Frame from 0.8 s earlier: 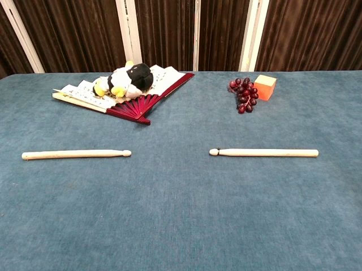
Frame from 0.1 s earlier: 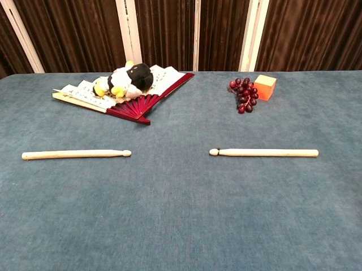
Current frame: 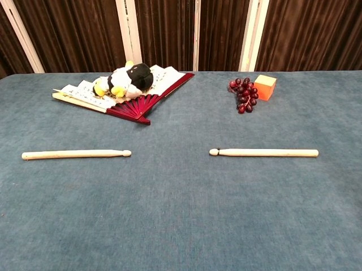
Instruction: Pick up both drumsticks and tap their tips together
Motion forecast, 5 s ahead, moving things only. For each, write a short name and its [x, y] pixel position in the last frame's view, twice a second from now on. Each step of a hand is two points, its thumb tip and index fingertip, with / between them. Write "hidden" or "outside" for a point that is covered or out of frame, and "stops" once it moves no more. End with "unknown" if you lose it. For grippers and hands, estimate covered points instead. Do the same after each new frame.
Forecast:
wooden drumstick with black band: [264, 152] [264, 152] [264, 152] [264, 152] [264, 155] [272, 146] [274, 124] [275, 115] [275, 112] [277, 114] [278, 116]
left robot hand: outside outside outside outside outside outside outside outside [31, 142]/[45, 121] [46, 156]/[58, 138] [55, 163]/[64, 149]
right robot hand: outside [301, 151]/[288, 134] [291, 154]/[281, 140] [285, 157]/[279, 147] [286, 159]/[283, 150] [292, 153]/[291, 143] [297, 135]/[296, 124] [299, 126]/[298, 116] [299, 124]/[298, 114] [300, 126]/[299, 116] [301, 127]/[300, 117]

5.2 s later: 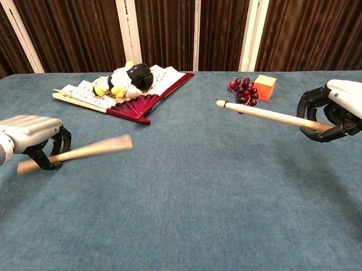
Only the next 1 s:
wooden drumstick with black band: [278, 117] [275, 113] [259, 89]
plain wooden drumstick: [75, 154] [81, 135] [134, 63]
left robot hand: [61, 164]/[66, 152] [70, 147]/[72, 135] [115, 85]/[112, 69]
right robot hand: [301, 128]/[300, 118] [299, 125]/[298, 115] [280, 102]/[281, 91]

